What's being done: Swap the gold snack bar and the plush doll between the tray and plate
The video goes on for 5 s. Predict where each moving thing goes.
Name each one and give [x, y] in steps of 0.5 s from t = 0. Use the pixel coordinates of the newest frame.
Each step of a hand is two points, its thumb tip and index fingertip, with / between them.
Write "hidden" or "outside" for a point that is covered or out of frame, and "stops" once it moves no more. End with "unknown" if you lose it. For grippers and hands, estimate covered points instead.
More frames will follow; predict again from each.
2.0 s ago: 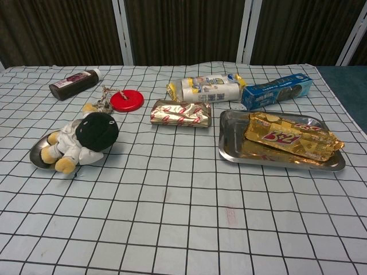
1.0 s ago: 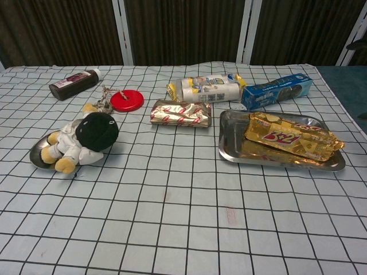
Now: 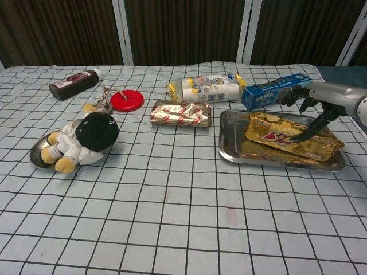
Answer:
gold 3+2 snack pack: [292, 136] [294, 139] [294, 139] [252, 142] [202, 140] [175, 143] [173, 148] stops
left robot hand: outside outside outside outside outside outside outside outside outside [51, 143]/[75, 107] [73, 150]/[95, 114]
right robot hand: [290, 139]/[277, 101] [287, 141]/[288, 119] [284, 142]/[290, 120] [243, 147]/[244, 122] [195, 146]/[195, 121] [173, 144]/[170, 124] [201, 137]/[179, 81] outside outside outside outside

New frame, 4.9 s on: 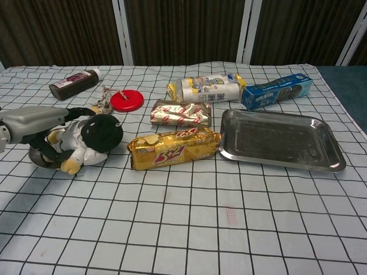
black and white plush doll: [85, 140] [84, 137] [78, 126] [89, 133] [130, 164] [150, 173] [179, 178] [183, 180] stops
left robot hand: [73, 151]/[95, 114] [76, 146]/[92, 114] [72, 134]/[84, 104] [77, 144]/[95, 102] [118, 174]/[135, 133] [138, 184]/[155, 143] [144, 186]/[170, 131] [132, 146]/[158, 93] [154, 146]/[177, 101] [163, 150]/[184, 114] [166, 150]/[185, 125]

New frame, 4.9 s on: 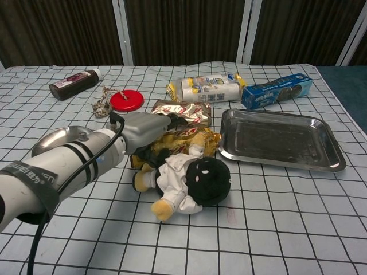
gold 3+2 snack pack: [173, 148] [168, 144] [154, 128] [117, 115] [73, 123] [62, 134] [67, 137] stops
left robot hand: [168, 151]/[188, 124] [159, 145]/[173, 127] [147, 133]/[159, 111] [112, 121]/[124, 97] [69, 129]/[82, 105] [59, 140]/[71, 115] [44, 133]/[60, 101] [19, 123]/[41, 80] outside outside outside
right robot hand: outside outside outside outside outside outside outside outside [290, 160]/[248, 80] [231, 171]/[195, 98] [192, 197]/[160, 136]

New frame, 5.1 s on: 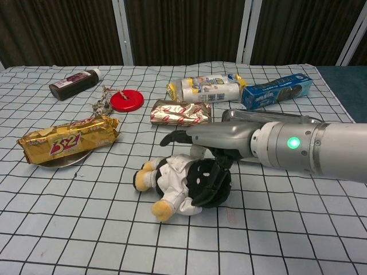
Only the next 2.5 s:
black and white plush doll: [183, 180] [183, 176] [222, 128] [287, 118] [295, 125] [294, 128]
right robot hand: [192, 203]/[161, 144] [192, 198]/[174, 152] [225, 148]/[213, 103] [288, 134]/[280, 91] [324, 130]/[303, 75] outside

